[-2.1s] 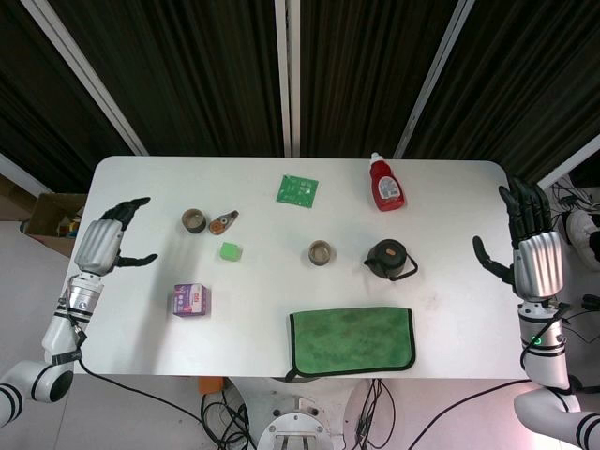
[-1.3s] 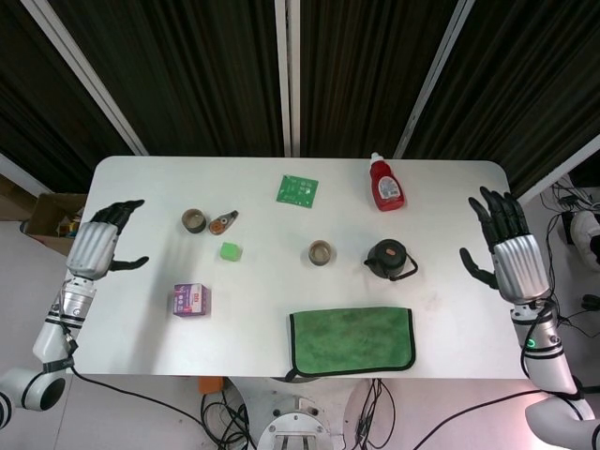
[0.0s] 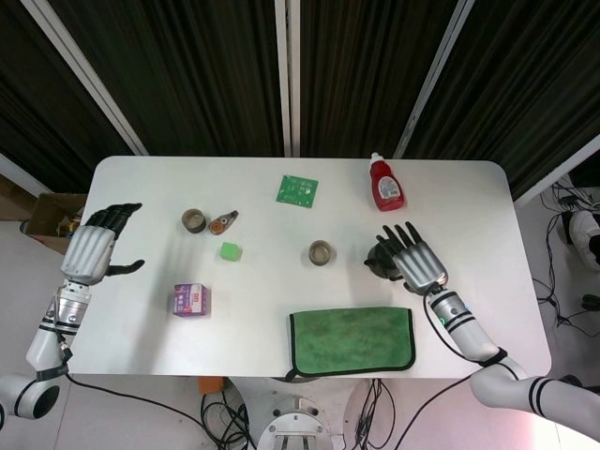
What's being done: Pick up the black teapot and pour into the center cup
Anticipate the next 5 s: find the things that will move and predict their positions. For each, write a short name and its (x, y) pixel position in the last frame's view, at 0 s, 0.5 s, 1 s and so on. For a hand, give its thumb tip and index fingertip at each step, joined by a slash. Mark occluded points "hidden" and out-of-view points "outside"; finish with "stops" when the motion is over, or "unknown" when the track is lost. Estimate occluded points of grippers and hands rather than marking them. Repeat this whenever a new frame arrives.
right robot hand: (401, 279)/(377, 235) (393, 266)/(368, 228) (386, 251)/(366, 210) (386, 244)/(361, 199) (386, 244)/(362, 198) (390, 247)/(368, 209) (390, 247)/(367, 214) (387, 247)/(369, 226) (386, 248)/(378, 238) (385, 248)/(381, 242) (383, 248)/(381, 243)

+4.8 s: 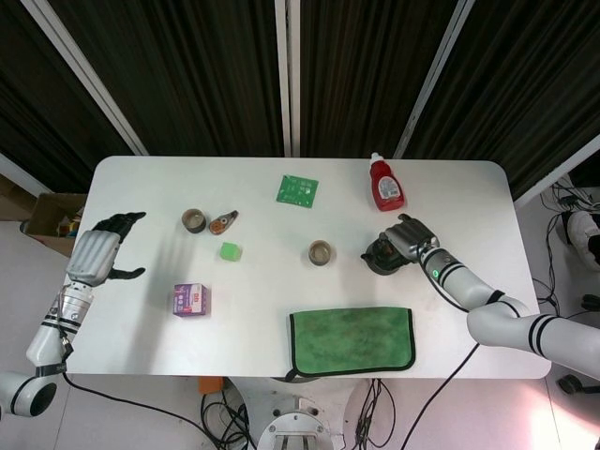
black teapot: (384, 255) (384, 255) (384, 255) (384, 255) (384, 255) (384, 255) (385, 254) (387, 253) (385, 252) (374, 243) (364, 235)
right robot hand: (383, 248)/(381, 243) (382, 247)/(381, 244) (381, 247)/(381, 244) (380, 248)/(381, 245) (380, 248)/(381, 245) (380, 246)/(382, 244) (380, 245)/(382, 243) (380, 245)/(382, 243) (378, 243)/(380, 241) (367, 235)/(370, 232) (355, 226)/(356, 223)

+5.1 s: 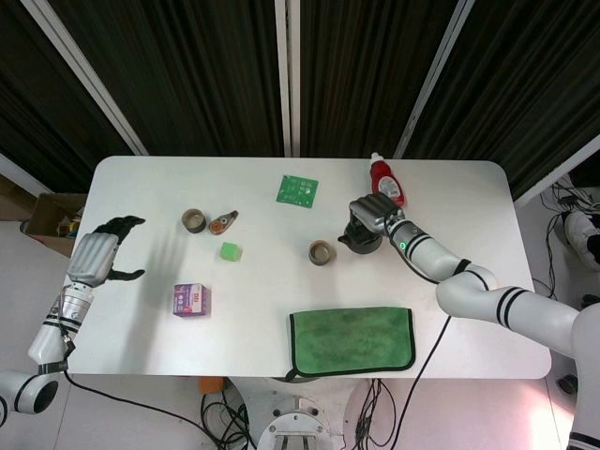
black teapot: (362, 233) (355, 233) (348, 231) (344, 230) (342, 228) (340, 226) (339, 226) (340, 226) (335, 227) (331, 229) (345, 231)
right robot hand: (352, 225)/(353, 221) (344, 227)/(343, 223) (335, 228)/(334, 223) (330, 229)/(327, 225) (328, 230)/(325, 227) (327, 231)/(323, 228) (327, 232)/(322, 228) (328, 232)/(323, 228) (324, 232)/(320, 227) (319, 227)/(318, 223) (337, 224)/(338, 220)

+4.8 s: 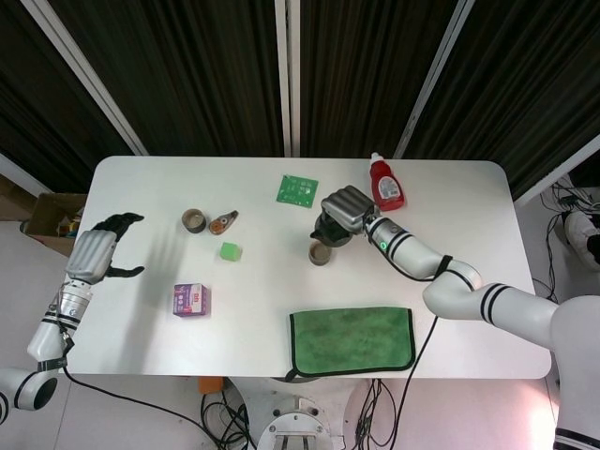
black teapot: (334, 227) (362, 238) (376, 245) (382, 250) stops
left robot hand: (143, 268)/(143, 217) (146, 270)/(147, 220) (146, 272)/(146, 222) (146, 271)/(146, 222) (146, 271)/(147, 222) (146, 271)/(147, 223) (146, 271)/(146, 223) (146, 271)/(146, 223) (145, 271)/(146, 224) (138, 269)/(137, 221) (130, 267)/(128, 217)
right robot hand: (323, 221)/(323, 217) (357, 229)/(359, 224) (370, 237)/(373, 233) (376, 242)/(379, 238) (377, 244)/(380, 240) (377, 244)/(380, 240) (377, 244)/(379, 240) (378, 244)/(377, 239) (382, 245)/(377, 233) (397, 255)/(396, 218) (411, 265)/(415, 205)

